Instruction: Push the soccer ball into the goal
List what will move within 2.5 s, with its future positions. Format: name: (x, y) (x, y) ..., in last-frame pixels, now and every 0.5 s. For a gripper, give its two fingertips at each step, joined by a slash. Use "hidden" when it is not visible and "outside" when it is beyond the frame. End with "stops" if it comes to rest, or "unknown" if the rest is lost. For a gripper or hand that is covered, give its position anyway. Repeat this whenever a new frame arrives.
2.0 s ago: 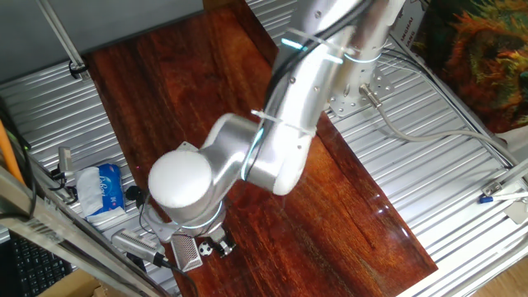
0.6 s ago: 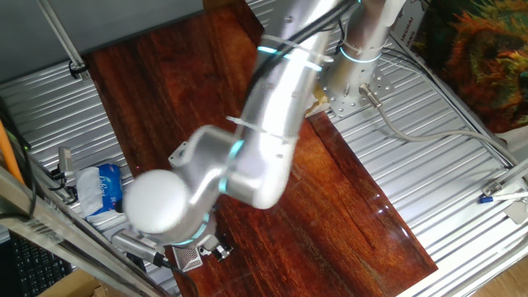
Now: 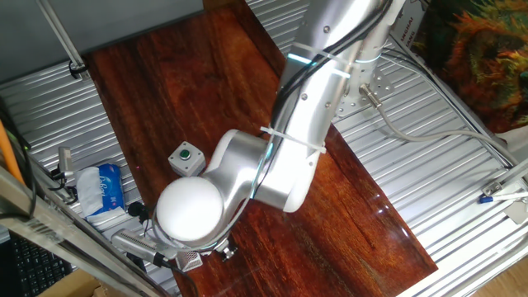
small black and white soccer ball: (205, 248) (205, 248) (202, 251) (199, 254) stops
gripper: (219, 241)/(219, 241) (218, 242)/(218, 242) (214, 243)/(214, 243) (201, 251)/(201, 251) (205, 245)/(205, 245) (207, 246)/(207, 246)

